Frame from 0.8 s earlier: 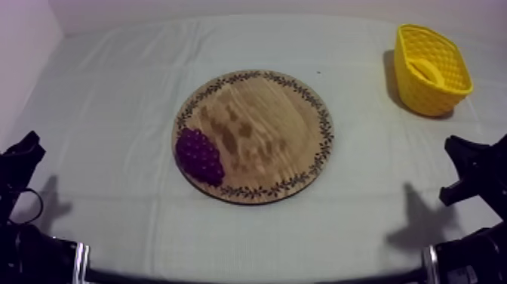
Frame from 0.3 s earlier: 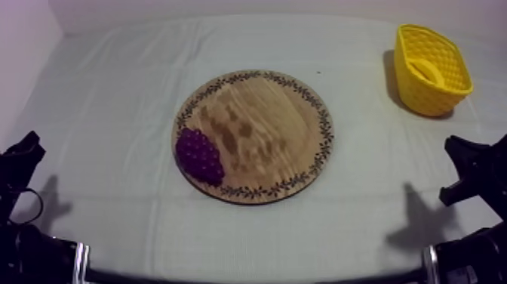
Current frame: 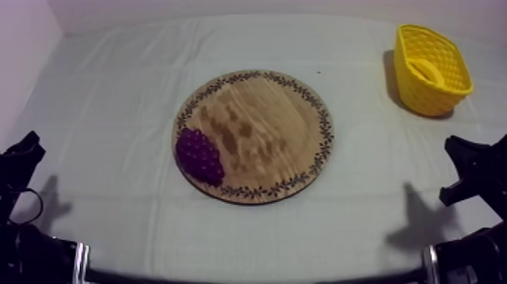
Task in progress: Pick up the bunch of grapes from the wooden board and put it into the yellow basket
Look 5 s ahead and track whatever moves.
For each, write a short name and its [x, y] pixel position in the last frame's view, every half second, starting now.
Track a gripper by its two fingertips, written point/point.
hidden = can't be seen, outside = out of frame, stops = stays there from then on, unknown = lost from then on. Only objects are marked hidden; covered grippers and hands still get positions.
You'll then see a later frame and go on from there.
robot's right gripper: [453, 145]/[454, 145] [453, 145]/[454, 145] [453, 145]/[454, 145] [459, 136]/[460, 136] [480, 75]/[481, 75] outside outside [266, 68]/[272, 65] [226, 108]/[264, 82] [198, 133]/[247, 97] [186, 155]/[231, 119]

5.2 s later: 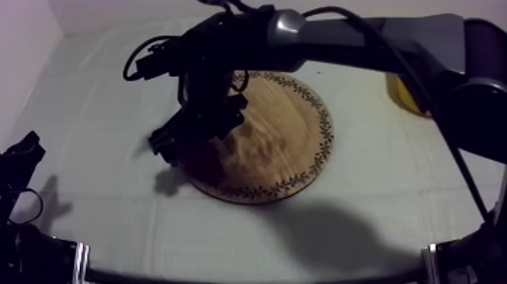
purple bunch of grapes: [200, 156] [200, 156] [207, 148] [261, 101] [361, 36] [413, 25] [416, 47] [419, 70] stops
robot's right gripper: [182, 160]/[225, 124] [182, 172]/[222, 135] [191, 168]/[217, 141] [236, 114]/[267, 89] [354, 20]/[387, 13] [415, 18]/[445, 21] [426, 40]/[463, 47] [430, 29]/[470, 36] [472, 24]/[478, 25] [482, 96]/[483, 96] [456, 148]/[457, 148]

